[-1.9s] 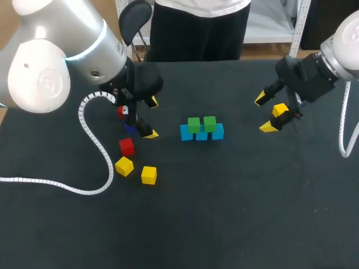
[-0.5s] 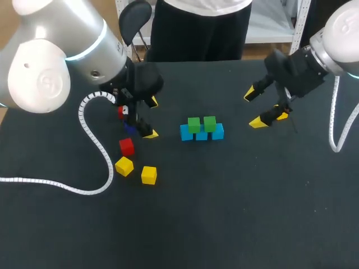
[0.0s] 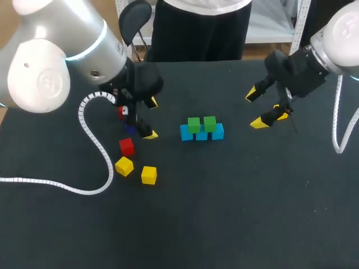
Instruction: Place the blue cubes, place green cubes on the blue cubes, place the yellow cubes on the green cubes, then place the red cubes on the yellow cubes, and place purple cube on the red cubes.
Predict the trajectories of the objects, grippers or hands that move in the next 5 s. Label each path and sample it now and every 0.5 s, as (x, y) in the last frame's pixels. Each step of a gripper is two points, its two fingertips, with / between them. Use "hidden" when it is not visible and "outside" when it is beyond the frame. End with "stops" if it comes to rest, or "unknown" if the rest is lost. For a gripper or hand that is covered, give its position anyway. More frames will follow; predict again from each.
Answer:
robot's left gripper: (154, 107)/(154, 135) (155, 117)/(155, 146) (160, 139)/(161, 170) (156, 164)/(152, 197) (156, 171)/(153, 202) (154, 172)/(151, 204) (154, 167)/(148, 197) (153, 167)/(148, 196) (155, 166)/(150, 194) (156, 163)/(150, 192) (154, 161)/(150, 189)

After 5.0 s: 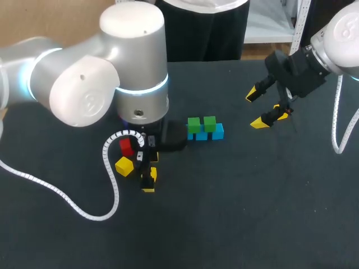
yellow cube: (149, 175) (149, 175) (149, 175) (149, 177) (149, 178) (151, 174) (156, 160) (168, 141) (178, 123) (185, 116) (190, 112)
robot's left gripper: (154, 161)/(150, 189) (154, 164)/(150, 192) (153, 165)/(150, 192) (151, 164)/(148, 191) (151, 168)/(149, 189) (150, 173)/(149, 182) (156, 155)/(156, 164) (169, 135)/(167, 145) (179, 117)/(176, 126) (185, 110)/(183, 119) (198, 102)/(195, 110)

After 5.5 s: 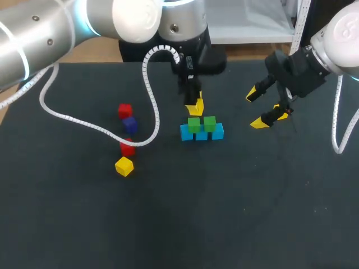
yellow cube: (196, 107) (196, 111) (199, 114) (205, 116) (208, 119) (205, 120) (203, 117) (205, 117) (206, 119) stops
robot's left gripper: (198, 102)/(195, 109) (197, 103)/(195, 110) (206, 105)/(206, 112) (208, 107)/(210, 113) (208, 114)/(210, 122) (203, 115)/(205, 123) (203, 110)/(204, 118) (204, 112)/(206, 120) (205, 114)/(207, 123) (205, 113)/(206, 121) (202, 114)/(203, 123)

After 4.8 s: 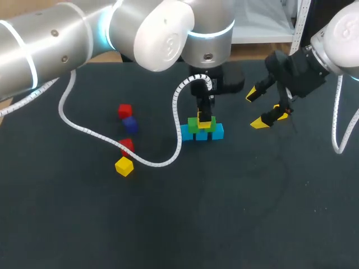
robot's left gripper: (204, 114)/(205, 123) (202, 114)/(203, 122) (202, 112)/(203, 121) (204, 111)/(204, 120) (203, 112)/(204, 120) (202, 112)/(203, 120) (202, 111)/(203, 119) (201, 111)/(202, 119) (203, 106)/(205, 124) (207, 99)/(209, 124) (206, 98)/(207, 123)

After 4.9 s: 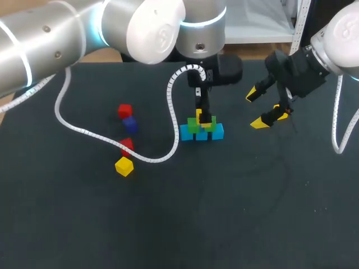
robot's left gripper: (205, 99)/(206, 124) (204, 93)/(204, 119) (194, 92)/(194, 119) (185, 91)/(185, 119) (181, 90)/(181, 118) (172, 96)/(170, 124) (167, 94)/(165, 122) stops
robot's right gripper: (253, 125)/(249, 100) (253, 125)/(249, 100) (253, 125)/(249, 100) (253, 125)/(249, 100) (253, 125)/(249, 100) (253, 125)/(249, 100) (253, 125)/(249, 100) (253, 125)/(249, 100) (253, 126)/(249, 101) (260, 126)/(255, 101) (285, 122)/(278, 97)

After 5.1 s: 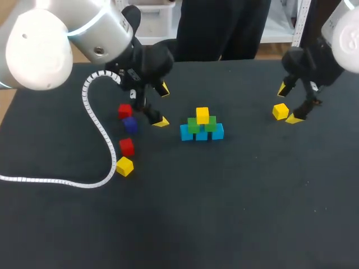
robot's right gripper: (289, 121)/(282, 96) (301, 123)/(291, 97) (299, 120)/(290, 94) (302, 120)/(290, 94) (300, 123)/(286, 99) (297, 121)/(283, 98) (291, 119)/(277, 98) (291, 121)/(278, 100) (292, 125)/(279, 102) stops

